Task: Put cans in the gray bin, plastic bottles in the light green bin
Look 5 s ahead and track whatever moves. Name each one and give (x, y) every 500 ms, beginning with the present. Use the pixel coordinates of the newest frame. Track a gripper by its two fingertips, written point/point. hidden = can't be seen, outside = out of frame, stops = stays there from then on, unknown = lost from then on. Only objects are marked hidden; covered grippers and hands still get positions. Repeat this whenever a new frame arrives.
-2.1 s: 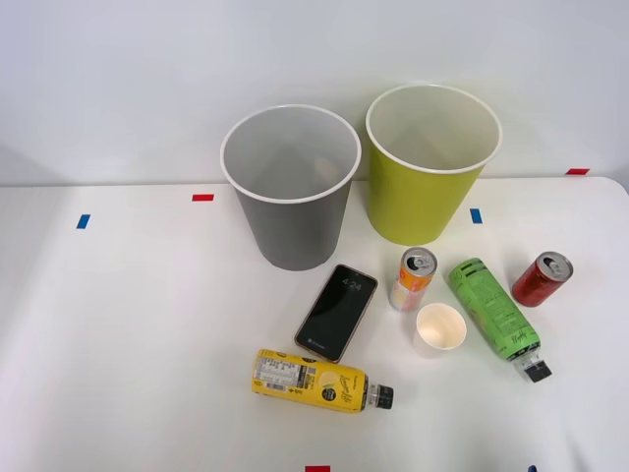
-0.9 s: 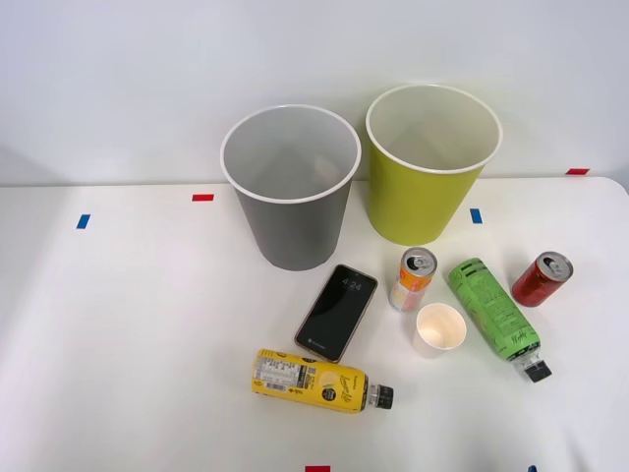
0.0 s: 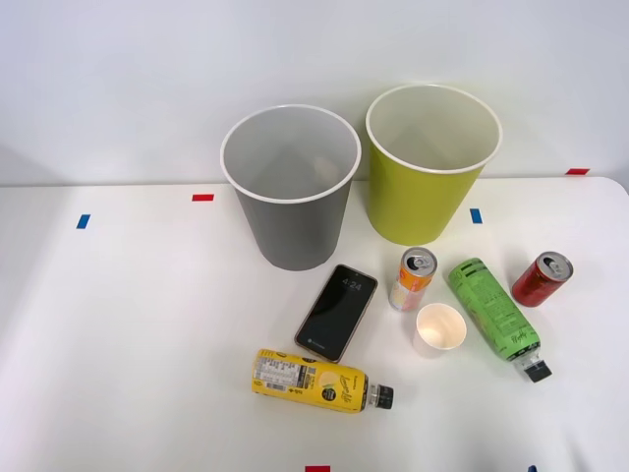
robot's right gripper: outside outside outside (536, 470)/outside (540, 428)/outside (545, 405)/outside (554, 350)/outside (559, 335)/outside (563, 319)/outside (552, 299)/(619, 299) (530, 279)/(592, 277)

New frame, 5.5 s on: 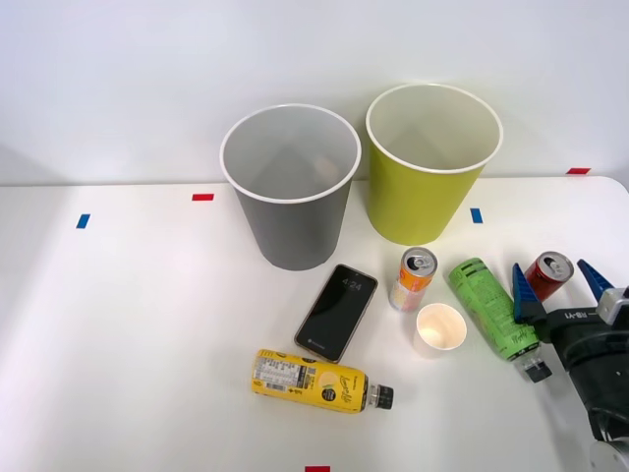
red soda can: (542, 279) (546, 275) (540, 249) (534, 230) (530, 221) (478, 175) (398, 108) (330, 78) (308, 142) (304, 194) (300, 212)
robot's right gripper: (519, 268)/(579, 265) (536, 262)/(554, 261) (536, 230)/(537, 229) (532, 215)/(533, 215) (519, 202)/(521, 202) (483, 146)/(484, 146) (384, 71)/(385, 71) (309, 53)/(310, 53) (285, 62)/(312, 60) (287, 88)/(343, 76) (389, 137)/(443, 126)

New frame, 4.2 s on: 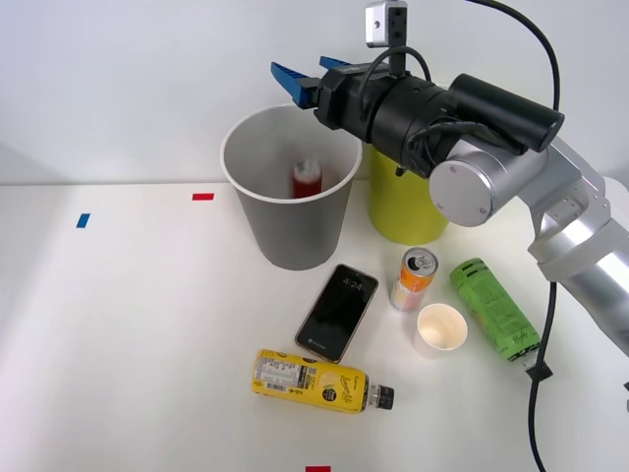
red soda can: (307, 181) (303, 202) (299, 212) stops
robot's right gripper: (277, 69)/(322, 63) (317, 110)/(371, 98) (447, 160)/(505, 150) (564, 220)/outside (622, 268)/outside outside (620, 335)/outside (589, 350)/outside (563, 376)/outside (507, 447)/(599, 450) (483, 470)/(571, 470)

